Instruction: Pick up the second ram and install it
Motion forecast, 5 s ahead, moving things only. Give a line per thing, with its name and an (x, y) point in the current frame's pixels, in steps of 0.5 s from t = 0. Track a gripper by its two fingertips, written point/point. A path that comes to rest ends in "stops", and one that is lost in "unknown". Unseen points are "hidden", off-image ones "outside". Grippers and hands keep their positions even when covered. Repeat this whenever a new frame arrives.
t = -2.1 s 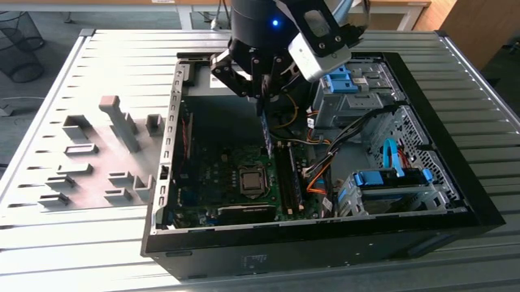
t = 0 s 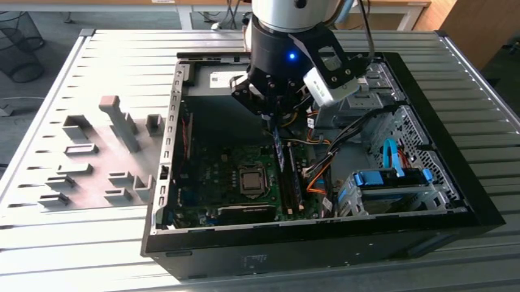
RAM stick: (277, 143) (277, 143) (277, 143) (277, 143) (280, 146) (282, 149) (283, 150) (283, 150) (284, 152) (285, 154) (286, 157)
gripper: (275, 132)/(272, 133) (275, 132)/(272, 133) (275, 132)/(272, 133) (275, 133)/(272, 133) (277, 136)/(274, 136) (279, 139)/(277, 139) (279, 139)/(277, 140) (279, 139)/(277, 140) (280, 139)/(278, 140) (281, 142)/(279, 143) (283, 145)/(281, 145)

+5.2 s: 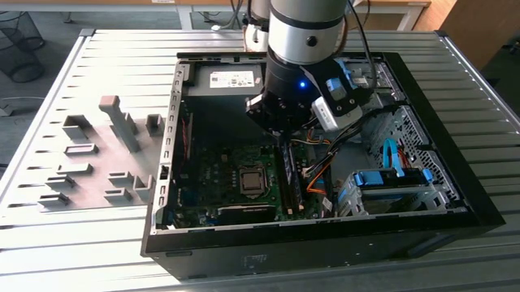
RAM stick: (287, 158) (288, 160) (288, 162) (289, 164) (289, 166) (289, 167) (289, 169) (289, 171) (288, 171) stops
gripper: (284, 146)/(282, 147) (285, 147)/(283, 147) (287, 149)/(285, 150) (287, 152)/(285, 152) (287, 156)/(284, 156) (286, 160)/(284, 160) (286, 161)/(284, 161) (286, 161)/(284, 162) (286, 161)/(284, 162) (286, 163)/(283, 163) (285, 166)/(283, 166)

